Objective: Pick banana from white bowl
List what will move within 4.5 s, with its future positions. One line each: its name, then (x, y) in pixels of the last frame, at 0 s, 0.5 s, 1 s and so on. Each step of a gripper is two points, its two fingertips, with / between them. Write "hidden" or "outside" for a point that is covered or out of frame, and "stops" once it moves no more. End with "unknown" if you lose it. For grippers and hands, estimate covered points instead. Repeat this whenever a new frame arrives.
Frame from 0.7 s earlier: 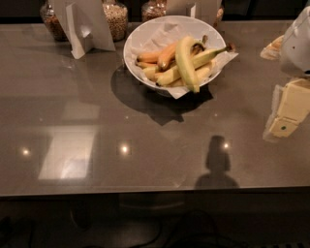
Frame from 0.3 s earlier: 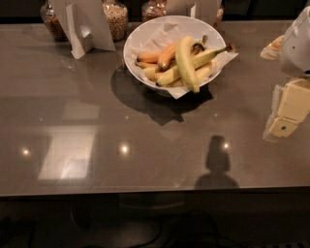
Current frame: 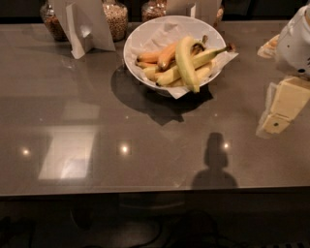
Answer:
robot gripper with beige fingers: (263, 135)/(260, 53) (229, 119)/(238, 48) (201, 101)/(218, 43) (183, 89)/(204, 40) (177, 87)/(201, 41) (172, 76)/(196, 45) (172, 71)/(193, 47) (172, 71)/(191, 51) (176, 68)/(186, 54) (174, 67)/(184, 55)

